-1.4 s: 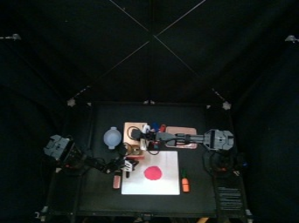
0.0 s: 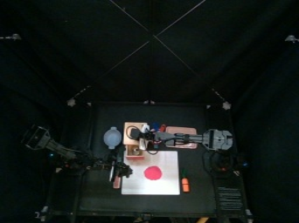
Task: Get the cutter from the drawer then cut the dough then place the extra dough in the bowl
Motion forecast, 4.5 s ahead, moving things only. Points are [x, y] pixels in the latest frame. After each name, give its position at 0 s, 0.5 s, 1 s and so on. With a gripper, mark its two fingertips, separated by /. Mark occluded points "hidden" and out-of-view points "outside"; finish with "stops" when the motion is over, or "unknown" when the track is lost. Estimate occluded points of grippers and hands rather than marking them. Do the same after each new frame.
round metal dough cutter: [136, 151] hidden hidden hidden hidden hidden hidden [150, 154] [159, 159] [165, 162]
left gripper: [132, 173]/[132, 170] [119, 157]/[119, 155] [121, 153]/[121, 151] [121, 153]/[121, 151] [121, 153]/[121, 151] [121, 152]/[121, 150] [121, 152]/[121, 150] [120, 151]/[120, 150] [119, 145]/[119, 143] [119, 139]/[118, 137]
right gripper: [136, 135]/[136, 138] [134, 143]/[134, 149] [133, 144]/[133, 150] [134, 146]/[134, 151] [134, 147]/[134, 152] [134, 148]/[134, 152] [132, 146]/[132, 149] [147, 151]/[147, 154] [160, 157]/[159, 160] [167, 161]/[166, 164]

